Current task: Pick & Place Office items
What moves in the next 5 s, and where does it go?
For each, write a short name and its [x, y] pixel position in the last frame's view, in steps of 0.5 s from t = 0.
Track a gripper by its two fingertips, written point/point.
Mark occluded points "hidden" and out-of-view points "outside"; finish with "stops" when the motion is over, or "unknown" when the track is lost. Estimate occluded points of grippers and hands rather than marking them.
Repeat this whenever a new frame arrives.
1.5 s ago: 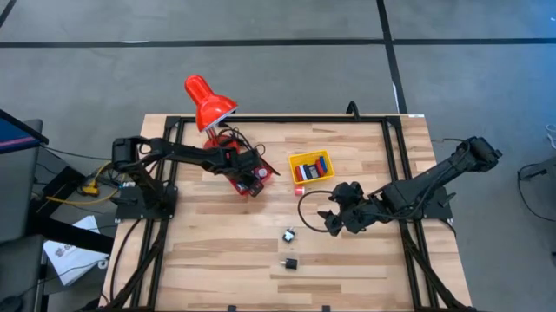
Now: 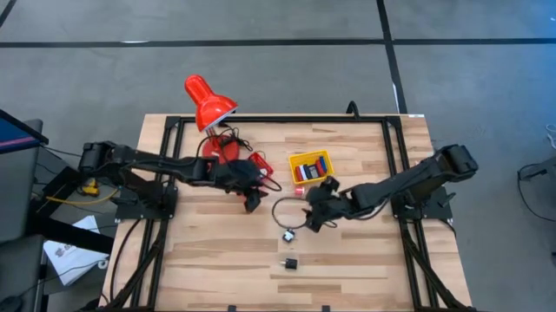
pink plug adapter: [299, 191] [299, 191] [300, 191] [299, 192] [299, 193] [299, 194] [299, 192] [287, 196] [278, 201] [273, 200] [272, 198]
robot's left gripper: [263, 185]/[267, 193] [261, 197]/[263, 207] [251, 197]/[253, 207] [259, 191]/[260, 202] [260, 190]/[261, 200] [260, 190]/[261, 200] [260, 190]/[261, 200] [260, 190]/[261, 201] [262, 192]/[260, 205] stops
robot's right gripper: [304, 207]/[312, 191] [302, 210]/[306, 194] [308, 211]/[311, 194] [303, 209]/[305, 192] [299, 202]/[303, 186] [299, 202]/[301, 190] [299, 196]/[301, 188] [292, 200]/[294, 194] [281, 204]/[280, 201] [276, 202]/[274, 199] [274, 199]/[273, 197]

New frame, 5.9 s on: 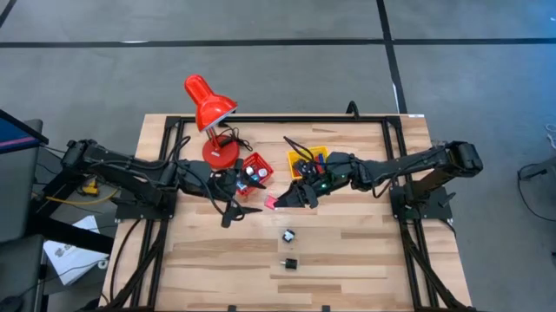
robot's left gripper: [267, 188]/[263, 209] [275, 195]/[271, 216] [277, 197]/[272, 218] [276, 201]/[274, 212] [276, 202]/[274, 212] [273, 205]/[271, 215] [252, 168]/[256, 173] [250, 164]/[255, 169] [237, 169]/[242, 174] stops
robot's right gripper: [274, 204]/[273, 203] [273, 203]/[273, 201] [274, 208]/[274, 206] [274, 207]/[274, 205] [273, 202]/[273, 198] [282, 194]/[276, 183] [292, 179]/[293, 163] [289, 191]/[290, 176] [291, 187]/[292, 171] stops

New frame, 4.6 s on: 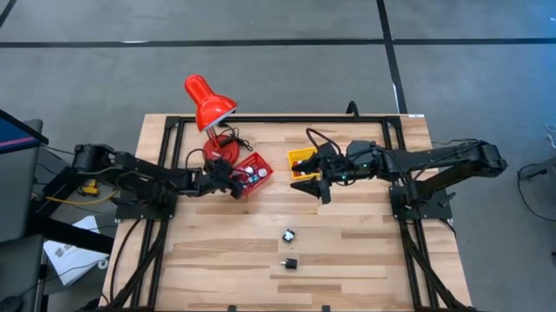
black and white plug adapter: [288, 235] [288, 235] [288, 235] [288, 235] [288, 235] [288, 235] [288, 235] [288, 235] [288, 235] [284, 234] [272, 211]
robot's left gripper: [236, 170]/[241, 174] [236, 171]/[243, 176] [236, 172]/[243, 178] [252, 177]/[257, 185] [249, 175]/[254, 187] [255, 190]/[258, 207] [250, 211]/[249, 228] [248, 216]/[247, 233] [247, 216]/[246, 232] [247, 216]/[247, 232] [250, 214]/[250, 229]
robot's right gripper: [291, 185]/[292, 170] [291, 186]/[292, 170] [291, 186]/[292, 170] [290, 193]/[293, 178] [279, 208]/[282, 192] [277, 228]/[279, 212] [297, 244]/[291, 227] [295, 241]/[286, 226] [296, 244]/[286, 230] [289, 237]/[285, 230] [273, 214]/[271, 205]

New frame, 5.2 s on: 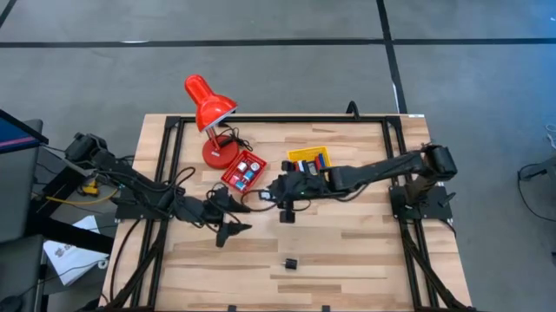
black and white plug adapter: [265, 196] [261, 196] [261, 196] [262, 196] [263, 196] [262, 197] [260, 197] [253, 168] [245, 169] [245, 172] [244, 174]
robot's left gripper: [251, 211]/[252, 226] [257, 203]/[259, 211] [257, 197]/[259, 203] [258, 193]/[260, 198] [258, 193]/[260, 196] [258, 194]/[260, 197] [258, 193]/[259, 197] [246, 170]/[251, 173] [242, 165]/[248, 167] [239, 172]/[246, 175] [240, 172]/[247, 175]
robot's right gripper: [267, 200]/[267, 191] [261, 199]/[262, 190] [260, 205]/[260, 195] [259, 202]/[260, 192] [260, 202]/[260, 191] [259, 210]/[258, 195] [267, 212]/[267, 190] [291, 199]/[293, 179] [284, 202]/[287, 183] stops

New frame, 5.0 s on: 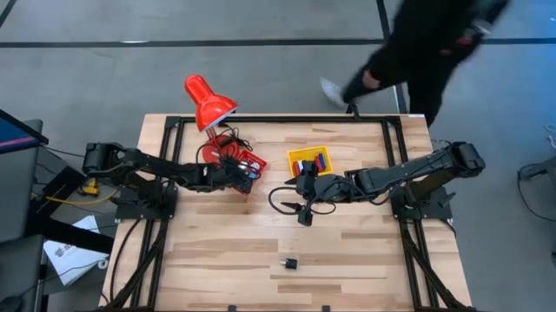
black plug adapter: [290, 263] [290, 263] [290, 263] [290, 263] [290, 263] [290, 263] [288, 262] [279, 248] [275, 208] [274, 212] [271, 216]
robot's left gripper: [240, 172]/[247, 175] [241, 172]/[250, 175] [250, 185]/[255, 193] [251, 188]/[256, 196] [255, 194]/[259, 203] [255, 204]/[258, 213] [255, 205]/[257, 215] [256, 205]/[258, 215] [261, 198]/[262, 208] [261, 196]/[262, 210] [262, 198]/[261, 221]
robot's right gripper: [282, 203]/[286, 184] [282, 207]/[285, 189] [283, 231]/[284, 212] [285, 261]/[285, 242] [294, 272]/[295, 253] [290, 273]/[291, 255] [289, 266]/[289, 255] [280, 253]/[280, 245] [276, 211]/[277, 203] [275, 217]/[276, 209] [272, 221]/[272, 215]

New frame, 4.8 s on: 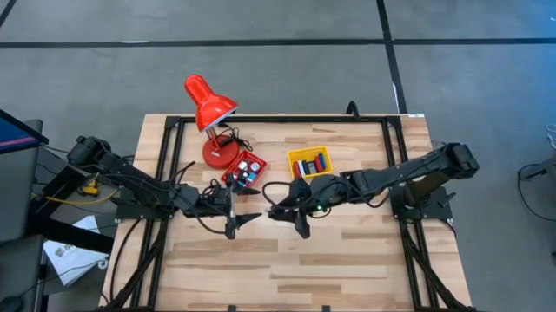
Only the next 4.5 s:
black plug adapter: [274, 214] [267, 218] [260, 222] [259, 222] [259, 222] [260, 223] [260, 224] [261, 207] [255, 176] [245, 166]
robot's left gripper: [261, 193]/[262, 213] [262, 202]/[260, 225] [262, 210]/[258, 232] [262, 211]/[258, 233] [261, 216]/[259, 227] [261, 217]/[259, 228] [261, 218]/[258, 229] [262, 202]/[262, 213] [252, 165]/[257, 172] [238, 159]/[244, 164]
robot's right gripper: [275, 216]/[275, 208] [270, 219]/[271, 215] [258, 223]/[259, 221] [257, 220]/[257, 217] [256, 219]/[257, 216] [254, 215]/[254, 211] [259, 209]/[255, 197] [285, 194]/[288, 176] [303, 170]/[309, 155] [300, 152]/[310, 141]

